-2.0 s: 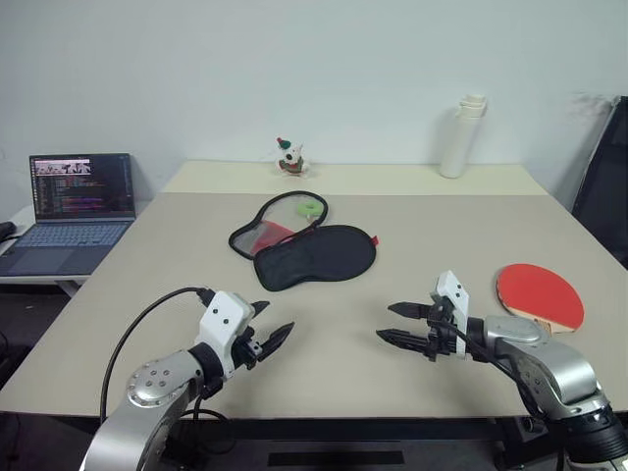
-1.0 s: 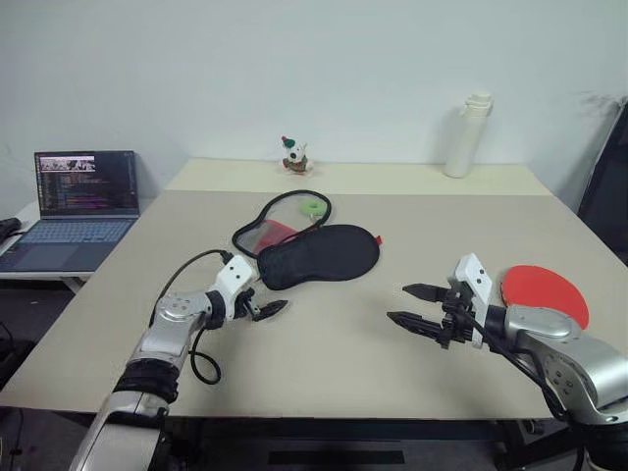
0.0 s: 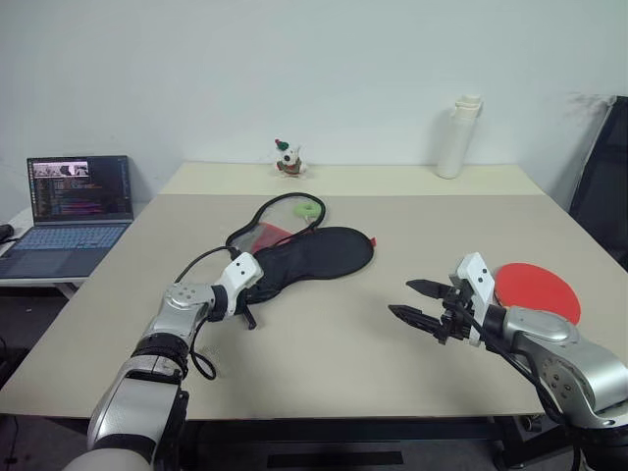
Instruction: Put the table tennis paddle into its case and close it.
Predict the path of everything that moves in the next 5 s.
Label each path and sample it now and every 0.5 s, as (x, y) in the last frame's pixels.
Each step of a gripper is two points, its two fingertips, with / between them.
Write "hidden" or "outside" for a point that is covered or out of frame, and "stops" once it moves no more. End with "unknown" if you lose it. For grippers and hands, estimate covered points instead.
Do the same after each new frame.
red and black paddle case: (295, 246) (324, 258) (340, 265) (340, 265) (340, 264) (341, 269) (351, 288) (367, 287) (364, 276) (372, 274) (372, 276)
green ring zipper charm: (306, 210) (315, 219) (319, 225) (319, 224) (320, 224) (321, 226) (326, 239) (325, 248) stops
left gripper: (272, 287)/(277, 291) (323, 298)/(333, 306) (340, 304)/(362, 319) (313, 296)/(334, 313) (285, 289)/(306, 307) (273, 286)/(293, 305) (285, 291)/(303, 314) (289, 295)/(307, 317) (290, 295)/(308, 318) (292, 296)/(310, 319) (300, 297)/(318, 321)
right gripper: (406, 283)/(389, 306) (415, 281)/(397, 304) (416, 284)/(398, 304) (391, 287)/(375, 303) (365, 290)/(352, 302) (354, 300)/(349, 306) (376, 325)/(373, 330) (423, 308)/(421, 313) (426, 287)/(424, 291) (433, 285)/(431, 289) (463, 260)/(441, 273)

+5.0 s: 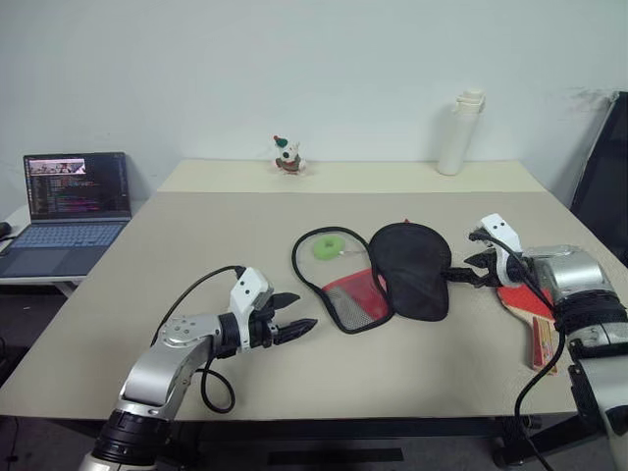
red table tennis paddle: (538, 304) (536, 303) (538, 304) (529, 300) (520, 295) (475, 218) (432, 241) (406, 254) (406, 259) (406, 259) (412, 260)
left gripper: (300, 297)/(318, 321) (334, 280)/(343, 311) (344, 278)/(351, 311) (341, 282)/(349, 314) (338, 285)/(346, 317) (328, 291)/(338, 324) (327, 292)/(338, 324) (325, 293)/(337, 324) (321, 295)/(332, 327) (281, 283)/(286, 287) (307, 281)/(311, 285)
right gripper: (463, 260)/(441, 273) (525, 285)/(495, 292) (543, 318)/(509, 323) (535, 317)/(513, 322) (528, 316)/(516, 320) (484, 249)/(472, 252) (441, 267)/(430, 271) (416, 274)/(402, 278) (417, 263)/(388, 265) (413, 260)/(386, 274) (425, 257)/(397, 271)

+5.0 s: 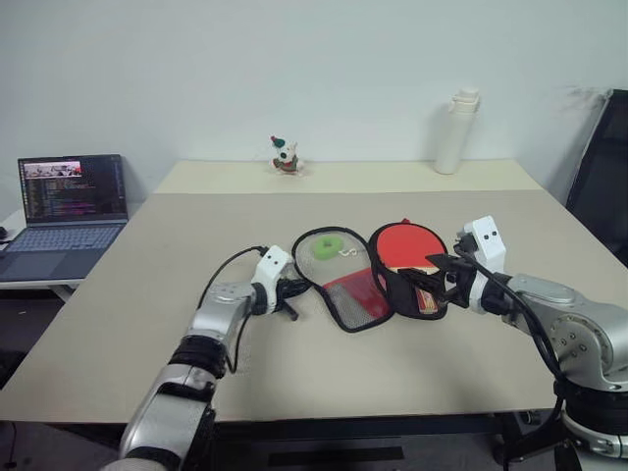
red and black paddle case: (370, 276) (410, 258) (402, 268) (411, 269) (402, 267) (391, 266) (366, 284) (347, 311) (348, 336) (353, 334) (359, 330)
red table tennis paddle: (412, 260) (418, 261) (405, 259) (414, 261) (405, 259) (394, 258) (368, 274) (348, 300) (349, 323) (352, 321) (358, 318)
green ring zipper charm: (328, 247) hidden hidden (331, 247) (321, 248) (312, 250) (304, 253) (300, 260) (301, 271) stops
left gripper: (307, 281)/(311, 285) (389, 227)/(391, 231) (391, 220)/(394, 223) (331, 277)/(334, 280) (319, 275)/(322, 278) (320, 273)/(323, 277) (305, 314)/(308, 318) (297, 345)/(299, 349) stops
right gripper: (425, 257)/(397, 271) (498, 248)/(464, 257) (498, 259)/(460, 268) (468, 257)/(438, 260) (444, 274)/(418, 278) (412, 274)/(407, 278) (383, 293)/(379, 297) (360, 322)/(357, 326) (366, 348)/(363, 353) (370, 343)/(367, 348) (378, 335)/(374, 339)

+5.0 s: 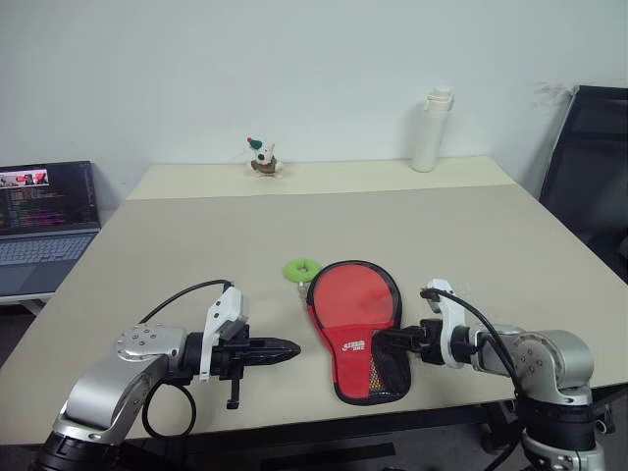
red and black paddle case: (359, 330) (359, 330) (361, 331) (368, 331) (366, 332) (366, 332) (364, 330) (366, 331) (364, 331) (366, 334) (372, 336)
red table tennis paddle: (358, 318) (358, 318) (360, 319) (367, 319) (365, 320) (365, 320) (364, 318) (366, 319) (364, 320) (366, 322) (372, 324)
green ring zipper charm: (302, 271) (302, 271) (304, 271) (311, 270) (309, 270) (309, 269) (306, 266) (317, 260) (317, 238) hidden hidden
left gripper: (299, 347)/(301, 351) (300, 348)/(302, 352) (287, 281)/(293, 287) (292, 255)/(317, 271) (297, 262)/(322, 283) (299, 267)/(316, 280) (303, 274)/(307, 277) (314, 267)/(319, 270) (324, 245)/(328, 249) (360, 252)/(363, 256) (399, 266)/(402, 270)
right gripper: (378, 335)/(374, 339) (410, 340)/(387, 354) (394, 287)/(371, 313) (368, 291)/(344, 315) (366, 288)/(341, 311) (357, 283)/(331, 305) (352, 282)/(326, 305) (359, 292)/(337, 313) (356, 310)/(331, 328) (353, 326)/(329, 343) (352, 333)/(328, 350)

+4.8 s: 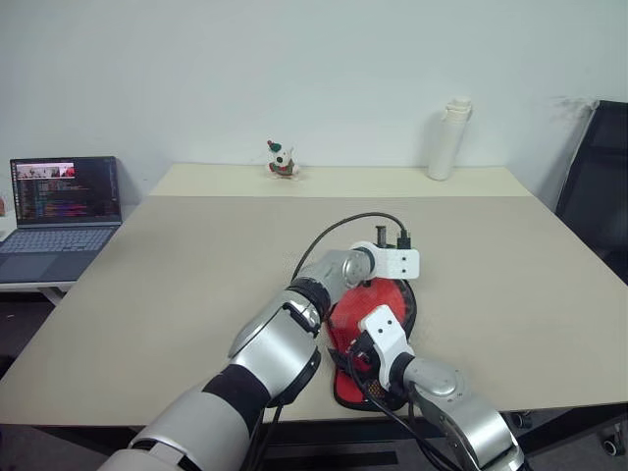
red and black paddle case: (371, 336) (373, 337) (367, 335) (368, 334) (371, 333) (372, 333) (373, 333) (377, 334) (382, 336) stops
red table tennis paddle: (371, 324) (373, 325) (367, 323) (368, 322) (371, 321) (372, 321) (373, 321) (377, 322) (382, 325) stops
green ring zipper charm: hidden hidden (409, 273) (410, 273) (410, 273) (411, 273) (414, 273) (442, 299) (459, 375) (438, 436) (421, 451)
left gripper: (391, 262)/(394, 266) (410, 272)/(413, 276) (378, 228)/(393, 240) (368, 250)/(381, 266) (363, 289)/(371, 308) (362, 293)/(369, 313) (365, 295)/(372, 314) (372, 297)/(378, 316) (376, 298)/(383, 318) (379, 299)/(386, 319) (367, 297)/(375, 317)
right gripper: (352, 333)/(328, 349) (352, 334)/(328, 350) (348, 330)/(323, 349) (385, 298)/(357, 315) (431, 259)/(401, 273) (431, 255)/(405, 266) (423, 265)/(408, 272) (442, 294)/(440, 302) (456, 364)/(454, 373) (437, 424)/(433, 432) (428, 406)/(423, 416)

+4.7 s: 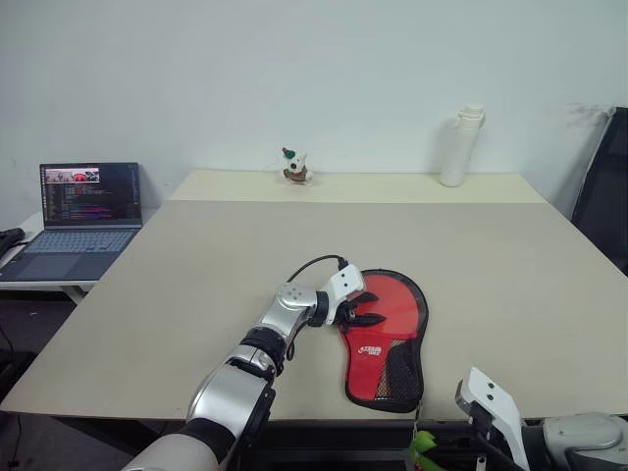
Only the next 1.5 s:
green ring zipper charm: (427, 454) (417, 449) (407, 445) (399, 440)
left gripper: (379, 298)/(386, 319) (359, 296)/(367, 316) (339, 294)/(348, 313) (316, 299)/(326, 319)
right gripper: (428, 443)/(424, 451) (428, 382)/(422, 393) (429, 321)/(420, 334) (427, 263)/(416, 278)

